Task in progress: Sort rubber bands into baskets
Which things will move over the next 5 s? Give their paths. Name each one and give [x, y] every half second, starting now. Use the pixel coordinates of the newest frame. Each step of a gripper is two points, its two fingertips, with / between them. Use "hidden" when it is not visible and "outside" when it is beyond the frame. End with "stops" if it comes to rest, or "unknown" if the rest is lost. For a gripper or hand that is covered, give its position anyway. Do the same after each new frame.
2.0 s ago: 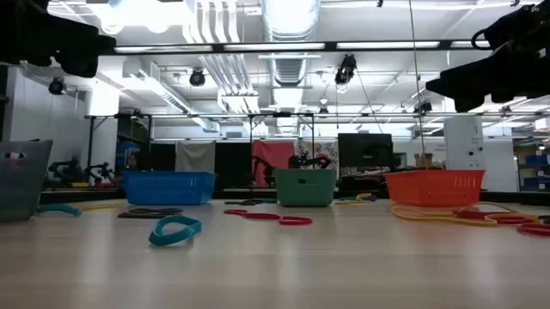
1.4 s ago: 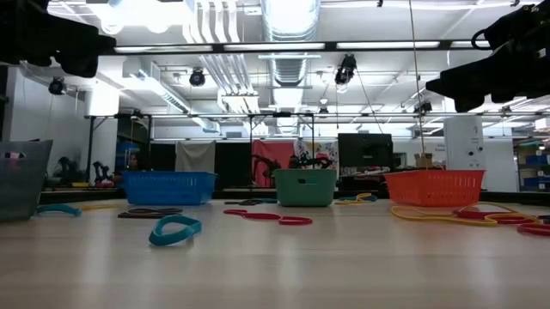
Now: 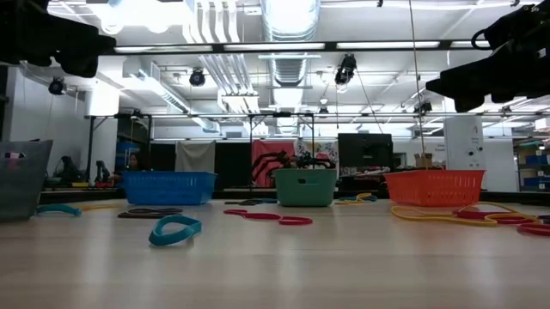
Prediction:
robot's left gripper: [111, 41]/[96, 33] [111, 41]/[97, 34] [111, 41]/[96, 33] [111, 41]/[96, 33] [111, 41]/[96, 33] outside outside outside [137, 26]/[130, 9] [131, 73]/[127, 60] [151, 42]/[144, 32]
robot's right gripper: [442, 91]/[430, 98] [442, 91]/[430, 98] [442, 91]/[430, 98] [442, 91]/[430, 98] [442, 91]/[430, 98] [442, 91]/[430, 98] [438, 69]/[427, 82] [419, 53]/[411, 69] [390, 57]/[388, 73] [419, 93]/[415, 103] [431, 137]/[427, 143]

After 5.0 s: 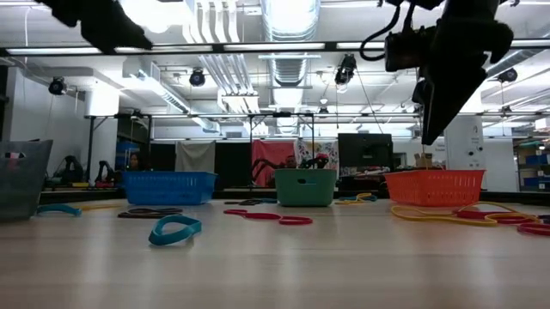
yellow rubber band: [465, 215] [465, 215] [465, 215] [465, 215] [465, 215] [465, 215] [465, 215] [465, 215] [464, 215] [450, 212] [429, 207]
robot's left gripper: [151, 42]/[144, 32] [157, 46]/[150, 36] [152, 55]/[146, 44] [166, 44]/[163, 32] [178, 21]/[174, 7] [178, 21]/[174, 7] [183, 33]/[180, 23] [186, 42]/[185, 35] [188, 40]/[187, 34] stops
robot's right gripper: [431, 137]/[427, 143] [499, 131]/[488, 144] [508, 122]/[495, 139] [410, 133]/[406, 142] [408, 175]/[411, 179] [444, 197]/[450, 202] [438, 199]/[445, 201] [402, 217]/[402, 211] [403, 233]/[402, 229] [384, 220]/[384, 220] [367, 207]/[366, 207]

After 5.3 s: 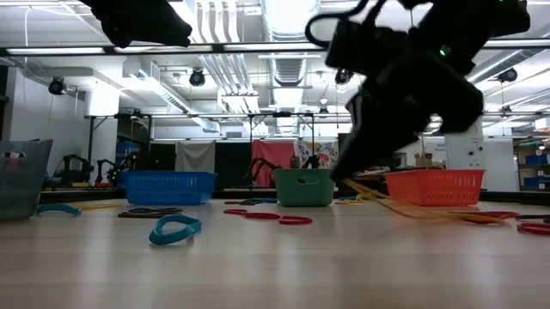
yellow rubber band: [416, 204] [274, 129] [267, 115] [267, 105] [282, 99] [300, 99] [313, 116] [314, 122] [310, 118] [302, 107] [301, 127]
robot's left gripper: [188, 41]/[190, 32] [178, 56]/[178, 51] [169, 67]/[169, 65] [173, 63]/[173, 61] [179, 54]/[179, 53] [182, 55]/[181, 56] [202, 3]/outside [205, 37]/[199, 29] [205, 42]/[199, 37] [193, 47]/[189, 44] [181, 68]/[179, 67]
robot's right gripper: [330, 174]/[330, 174] [278, 59]/[278, 60] [271, 57]/[271, 57] [273, 47]/[273, 47] [275, 37]/[275, 37] [286, 45]/[287, 46] [305, 66]/[305, 66] [313, 69]/[313, 69] [308, 71]/[308, 71] [298, 55]/[299, 55] [302, 62]/[303, 63]

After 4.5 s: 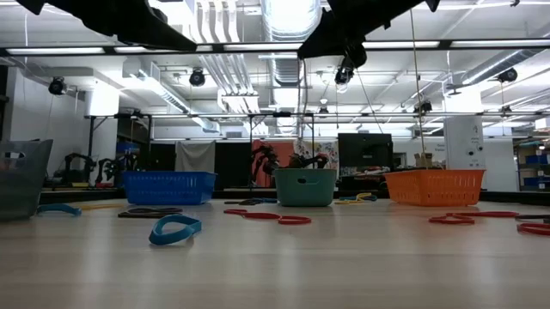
yellow rubber band: [302, 107] [301, 127] [300, 147] [301, 161] [302, 174] [302, 182] hidden hidden hidden hidden hidden
robot's left gripper: [193, 47]/[189, 44] [181, 68]/[179, 67] [185, 71]/[185, 71] [190, 75]/[190, 75] [196, 80]/[196, 80] [202, 86]/[201, 87] [203, 92]/[203, 90] [178, 120]/[174, 115] [162, 146]/[157, 141] [152, 190]/[150, 190] [153, 211]/[154, 213]
robot's right gripper: [298, 55]/[299, 55] [302, 62]/[303, 63] [300, 100]/[300, 100] [299, 134]/[299, 134] [299, 164]/[300, 164] [297, 162]/[298, 162] [294, 159]/[304, 164] [285, 116]/[292, 124] [290, 94]/[295, 104] [294, 99]/[300, 105] [293, 100]/[299, 105]

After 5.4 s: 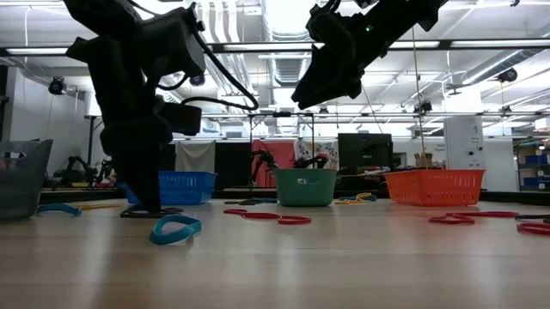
black rubber band: [151, 212] [151, 213] [151, 212] [151, 211] [154, 188] [154, 129] [150, 70] hidden hidden hidden hidden
robot's left gripper: [155, 210]/[157, 213] [146, 209]/[149, 212] [142, 211]/[144, 214] [143, 212]/[143, 212] [166, 157]/[166, 157] [171, 69]/[171, 69] outside outside outside outside outside
robot's right gripper: [293, 100]/[299, 105] [293, 100]/[299, 105] [293, 100]/[299, 105] [293, 100]/[298, 105] [295, 102]/[299, 105] [296, 105]/[300, 108] [298, 108]/[301, 110] [300, 114]/[302, 116] stops

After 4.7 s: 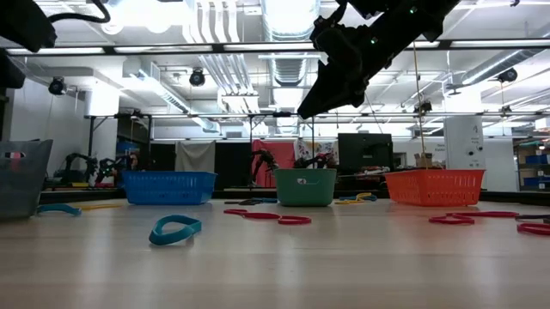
robot's left gripper: outside outside outside outside outside outside [73, 86]/[60, 80] [76, 86]/[64, 81] [85, 88]/[73, 84] [114, 90]/[106, 88] [133, 91]/[125, 90]
robot's right gripper: [300, 113]/[302, 115] [300, 113]/[302, 115] [300, 113]/[302, 115] [299, 113]/[302, 115] [299, 113]/[302, 115] [299, 113]/[302, 115] [299, 113]/[302, 115] [300, 114]/[303, 116] [301, 115]/[303, 117] [305, 117]/[307, 118] [318, 130]/[321, 131]

